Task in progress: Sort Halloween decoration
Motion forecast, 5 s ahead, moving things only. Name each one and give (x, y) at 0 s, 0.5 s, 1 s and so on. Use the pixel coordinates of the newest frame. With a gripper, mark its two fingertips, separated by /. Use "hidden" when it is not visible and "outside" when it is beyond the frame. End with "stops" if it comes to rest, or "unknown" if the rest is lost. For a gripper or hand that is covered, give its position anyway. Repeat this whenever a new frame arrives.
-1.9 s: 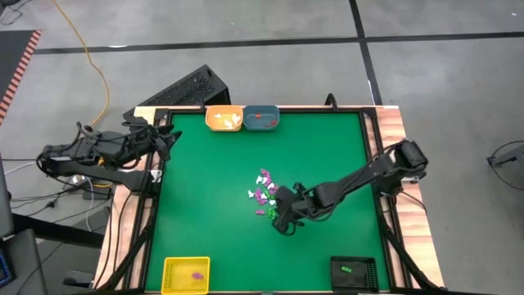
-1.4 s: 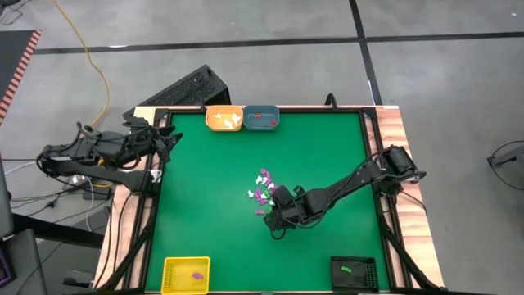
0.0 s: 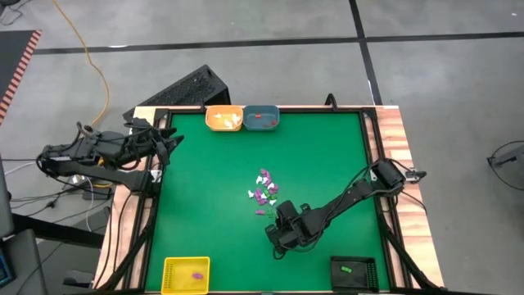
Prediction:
robot's right gripper: (277, 219)/(280, 217) (277, 220)/(281, 217) (275, 223)/(280, 219) (278, 224)/(285, 218) (281, 219)/(283, 218) (279, 223)/(279, 223) (279, 257)/(279, 257) outside (372, 293)/(372, 293) (368, 283)/(368, 283) (363, 274)/(365, 272)

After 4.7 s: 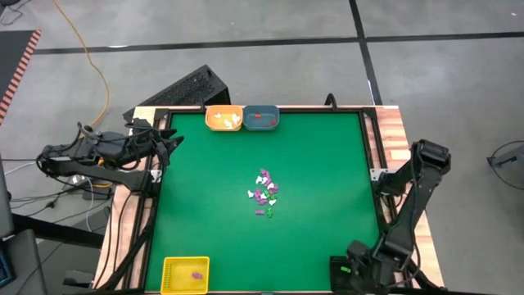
robot's right gripper: (366, 281)/(366, 281) (360, 272)/(363, 269) (356, 272)/(358, 269) (324, 256)/(326, 253) (284, 208)/(287, 206) (268, 211)/(270, 210) (271, 213)/(274, 211) (266, 212)/(269, 211) (265, 214)/(271, 211) (268, 215)/(279, 209) (264, 211)/(276, 208)

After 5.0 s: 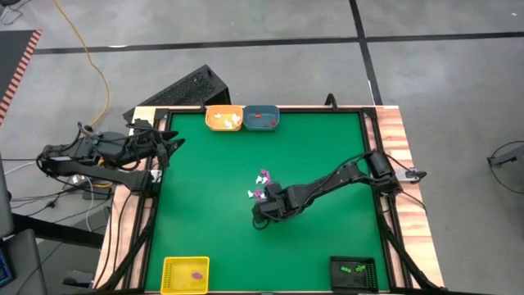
robot's right gripper: (264, 211)/(276, 208) (266, 214)/(275, 211) (270, 214)/(274, 213) (271, 223)/(274, 222) (290, 252)/(292, 249) (342, 287)/(344, 284) (356, 280)/(359, 275) (342, 276)/(349, 267) (278, 221)/(283, 213) (284, 194)/(286, 185) (283, 195)/(284, 187)

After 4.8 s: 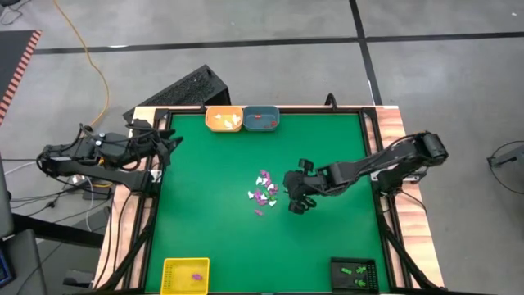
robot's right gripper: (285, 192)/(287, 183) (279, 202)/(280, 193) (272, 200)/(273, 194) (268, 195)/(268, 188) (270, 201)/(270, 194) (273, 197)/(273, 195) (271, 194)/(271, 194) (285, 212)/(285, 212) (336, 268)/(336, 267) (348, 282)/(348, 281) (353, 282)/(353, 281)

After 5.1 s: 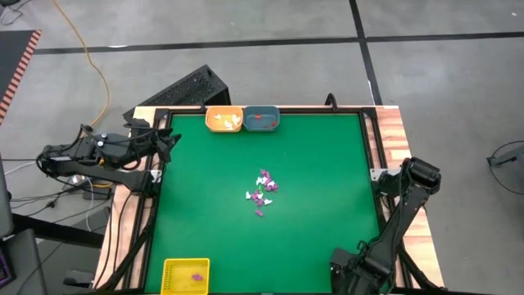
robot's right gripper: (353, 278)/(353, 277) (355, 281)/(359, 273) (299, 239)/(304, 230) (259, 191)/(264, 185) (255, 191)/(261, 186) (260, 191)/(266, 186) (263, 189)/(264, 188) (260, 182)/(260, 182) (265, 206)/(266, 205) (320, 259)/(320, 259) (356, 279)/(356, 279)

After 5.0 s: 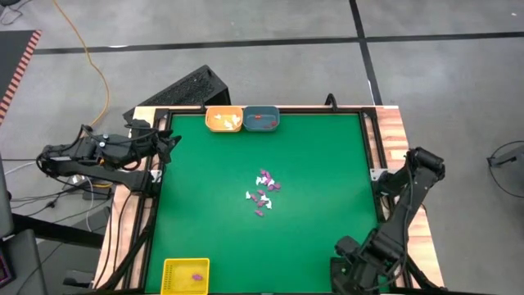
robot's right gripper: (356, 279)/(356, 279) (350, 283)/(351, 282) (351, 280)/(355, 277) (314, 260)/(318, 256) (281, 191)/(287, 189) (274, 190)/(280, 188) (276, 185)/(282, 184) (277, 190)/(282, 189) (281, 190)/(282, 190) (275, 182)/(275, 182) (236, 189)/(236, 188)

